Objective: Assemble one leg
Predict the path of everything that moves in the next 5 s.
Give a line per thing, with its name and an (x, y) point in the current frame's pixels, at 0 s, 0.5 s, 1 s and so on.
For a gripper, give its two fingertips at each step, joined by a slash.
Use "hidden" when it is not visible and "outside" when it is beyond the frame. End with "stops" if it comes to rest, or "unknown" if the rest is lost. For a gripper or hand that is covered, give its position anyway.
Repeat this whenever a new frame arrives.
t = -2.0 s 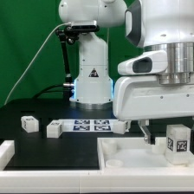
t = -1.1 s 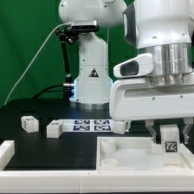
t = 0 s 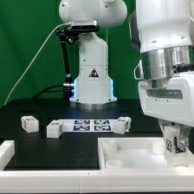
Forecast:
gripper: (171, 143)/(180, 146) (164, 142)/(191, 146) (161, 144)/outside (163, 143)/outside (171, 143)/(191, 141) (172, 142)/(188, 141) (168, 142)/(184, 143) (170, 141)/(180, 143) (171, 141)/(177, 143) (165, 140)/(186, 144) (161, 141)/outside

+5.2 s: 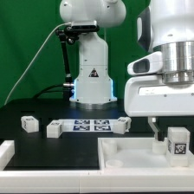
white table leg with tags: (178, 147) (178, 147) (178, 147) (175, 146) (176, 146) (176, 146) (176, 146) (176, 146) (176, 146) (176, 146) (166, 146)
white square tabletop: (145, 158) (145, 158) (145, 158) (145, 158) (145, 158) (144, 157) (144, 157) (144, 157) (144, 157) (143, 157) (137, 156)
gripper: (164, 141)/outside (159, 141)/outside (169, 141)/(186, 141) (166, 140)/(182, 141) (171, 140)/(182, 142) (173, 139)/(180, 141) (163, 139)/(189, 142) (159, 140)/outside (158, 140)/outside (168, 141)/(184, 141) (159, 141)/(176, 142)

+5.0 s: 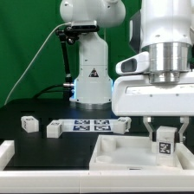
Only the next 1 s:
white table leg with tags: (166, 146) (158, 146) (152, 146)
white square tabletop: (137, 156) (131, 155) (128, 154)
gripper: (159, 141)/(176, 142) (146, 140)/(161, 142) (139, 139)/(168, 144)

